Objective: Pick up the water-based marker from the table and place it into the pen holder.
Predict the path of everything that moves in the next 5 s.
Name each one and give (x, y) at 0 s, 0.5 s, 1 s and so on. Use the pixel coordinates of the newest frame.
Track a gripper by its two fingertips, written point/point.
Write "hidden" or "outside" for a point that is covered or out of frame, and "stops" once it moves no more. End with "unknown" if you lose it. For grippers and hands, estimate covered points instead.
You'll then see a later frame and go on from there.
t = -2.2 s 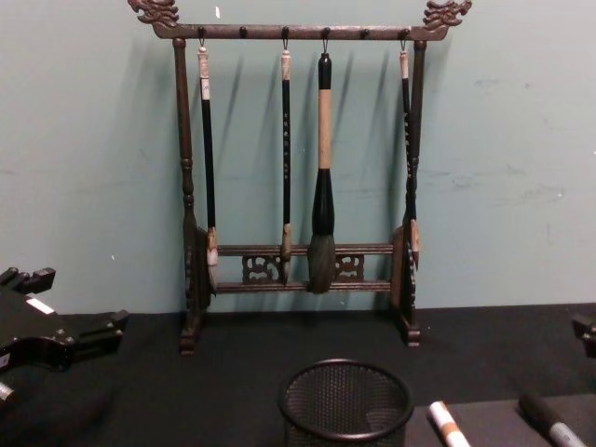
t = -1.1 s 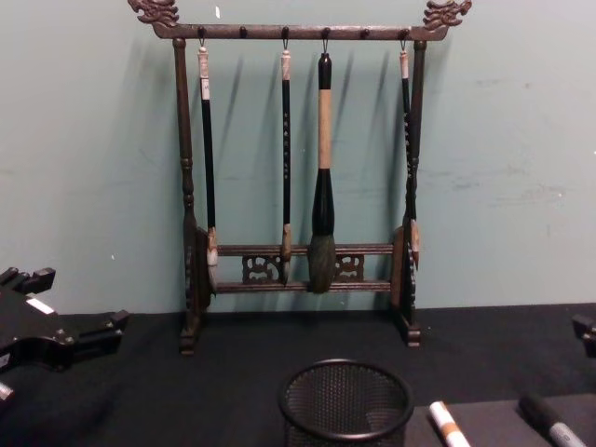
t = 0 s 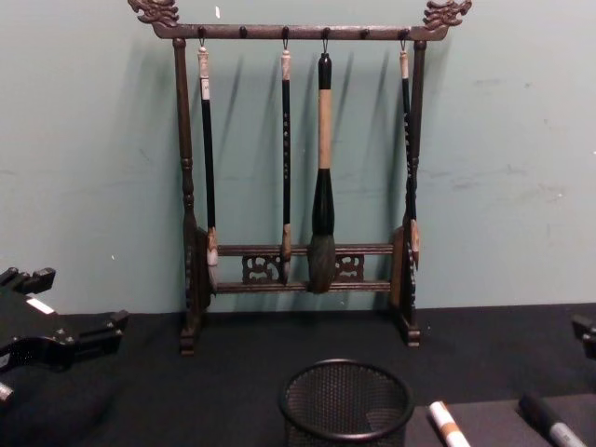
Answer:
right gripper: (575, 327)/(594, 305) (555, 333)/(594, 311) (535, 339)/(594, 318) (500, 367)/(563, 344) (471, 391)/(532, 364) (449, 413)/(509, 381) (431, 437)/(491, 400) (420, 445)/(479, 414) (419, 445)/(477, 421) (419, 445)/(476, 426) (421, 445)/(476, 430)

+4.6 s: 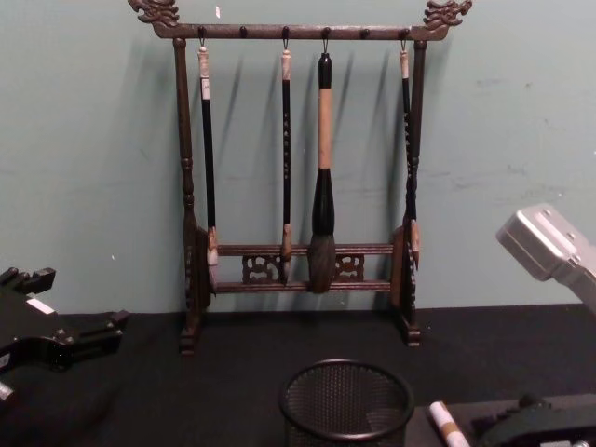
white marker with gold band: (452, 431) (451, 433) (449, 434) (444, 440) (441, 442) (446, 394) (456, 316) (429, 262) (386, 253) (358, 271) (340, 292)
right gripper: (419, 445)/(476, 427) (421, 445)/(476, 430) (430, 445)/(471, 438) (438, 445)/(460, 443) (442, 445)/(456, 442) (440, 391)/(455, 385) (437, 298)/(453, 291) (407, 237)/(425, 229) (364, 228)/(383, 219) (336, 246)/(354, 235) (318, 266)/(335, 256)

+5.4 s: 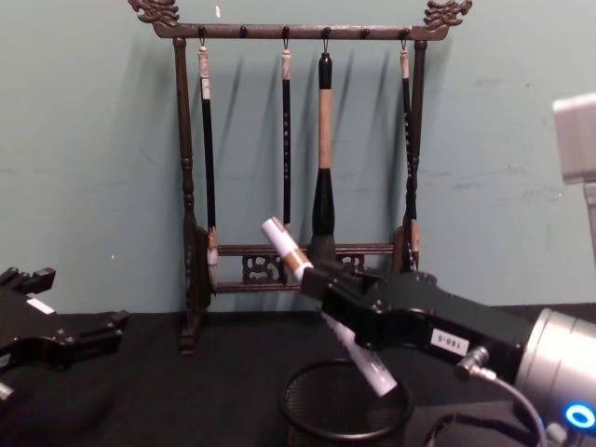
white marker with gold band: (328, 306) (321, 328) (321, 347) (324, 365) (327, 383) (328, 387) stops
right gripper: (305, 281)/(322, 271) (297, 303)/(314, 292) (291, 309)/(318, 292) (286, 308)/(326, 285) (281, 307)/(335, 278) (335, 321)/(394, 294) (410, 342)/(471, 318) (485, 362)/(549, 341) (506, 403)/(571, 380) (511, 434)/(576, 406) (513, 443)/(578, 414)

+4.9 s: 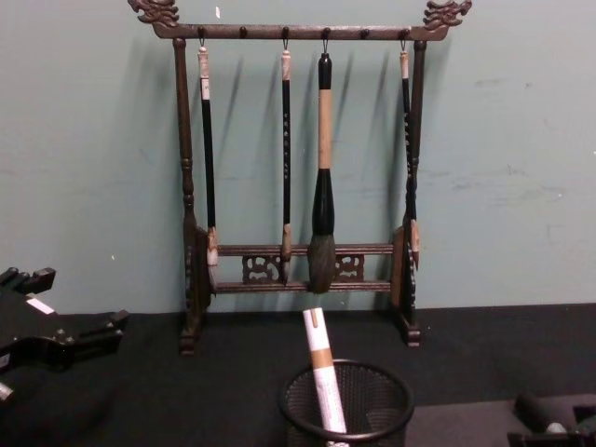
black and silver marker: (554, 430) (554, 430) (554, 430) (554, 430) (553, 431) (548, 427) (529, 403) (462, 315) (396, 270) (352, 291) (340, 314)
right gripper: (512, 443)/(577, 414) (515, 445)/(581, 418) (516, 445)/(582, 421) (518, 445)/(579, 421) (527, 442)/(567, 425) (532, 429)/(555, 419) (517, 397)/(534, 389) (443, 299)/(462, 289) (374, 248)/(394, 238) (329, 270)/(349, 260) (315, 293)/(335, 282)

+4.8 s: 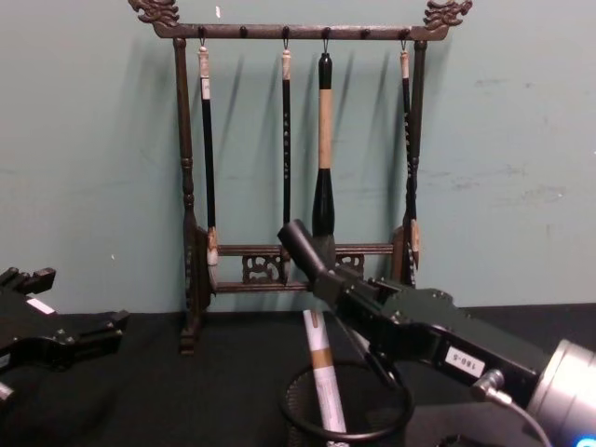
white marker with gold band: (328, 387) (328, 387) (329, 387) (332, 386) (336, 386) stops
black and silver marker: (343, 305) (335, 327) (325, 340) (321, 359) (317, 377) (313, 396) stops
right gripper: (318, 284)/(338, 274) (310, 305)/(330, 295) (306, 309)/(332, 295) (370, 298)/(409, 282) (434, 286)/(486, 268) (497, 275)/(562, 254) (495, 302)/(560, 275) (494, 330)/(558, 296) stops

